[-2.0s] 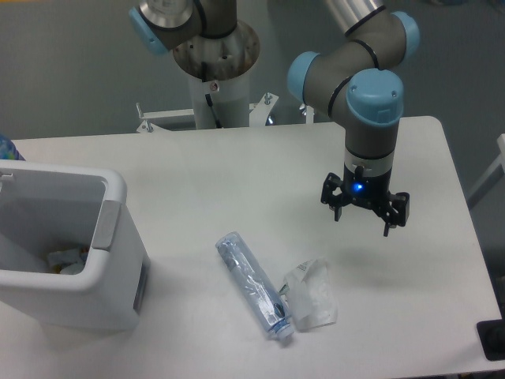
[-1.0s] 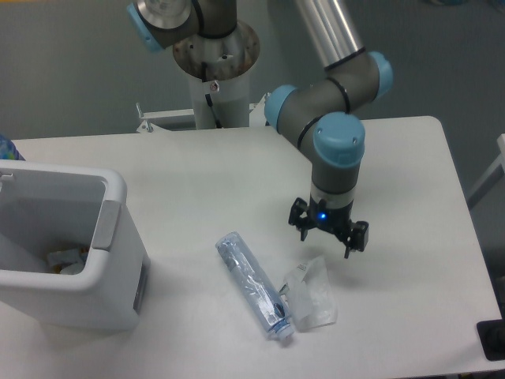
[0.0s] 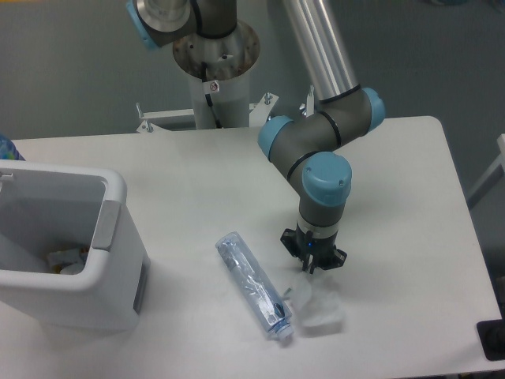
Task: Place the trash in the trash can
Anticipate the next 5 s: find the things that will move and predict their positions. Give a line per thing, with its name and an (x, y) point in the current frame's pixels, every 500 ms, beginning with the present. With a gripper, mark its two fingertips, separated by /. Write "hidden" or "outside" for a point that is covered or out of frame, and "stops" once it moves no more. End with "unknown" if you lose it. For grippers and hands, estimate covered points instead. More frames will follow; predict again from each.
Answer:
crumpled clear plastic wrapper: (315, 302) (328, 288) (333, 270) (298, 246) (214, 222) (114, 200) (43, 200) (65, 259) stops
gripper: (310, 268)/(310, 268) (315, 265)/(315, 265) (323, 251)/(323, 251) (290, 234)/(290, 234) (214, 216)/(214, 216) (74, 183)/(74, 183) (59, 189)/(42, 173) (73, 192)/(40, 163) (257, 228)/(204, 211) (341, 272)/(288, 262) (341, 294)/(292, 290)

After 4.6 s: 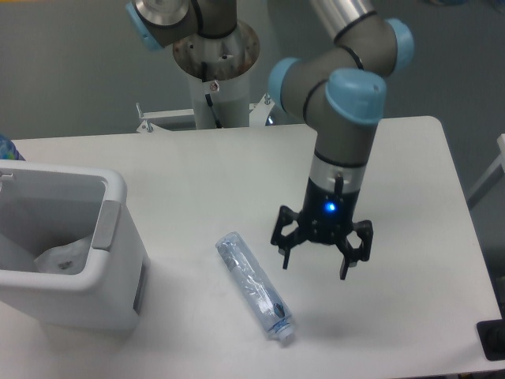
clear plastic water bottle: (254, 286) (254, 286) (254, 286) (254, 286) (254, 286) (256, 282) (257, 278) (264, 276) (271, 285) (247, 279) (178, 240)
gripper: (342, 276)/(289, 267) (333, 296)/(285, 293) (317, 321)/(271, 324) (324, 331)/(280, 340) (314, 331)/(274, 340) (290, 324)/(269, 328) (287, 324)/(274, 326) (292, 325)/(280, 327) (307, 334)/(295, 334) (284, 317)/(269, 315) (192, 266)/(173, 258)

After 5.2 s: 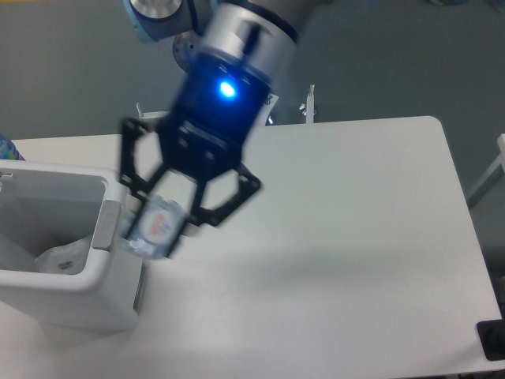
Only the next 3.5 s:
clear plastic water bottle: (154, 226) (55, 198) (65, 209) (74, 219) (80, 225) stops
gripper: (152, 246)/(133, 237) (42, 211)/(23, 200) (2, 229)/outside (27, 247)/outside (89, 256)/(17, 217) (305, 259)/(237, 242) (407, 234)/(350, 223) (441, 219)/(390, 208)

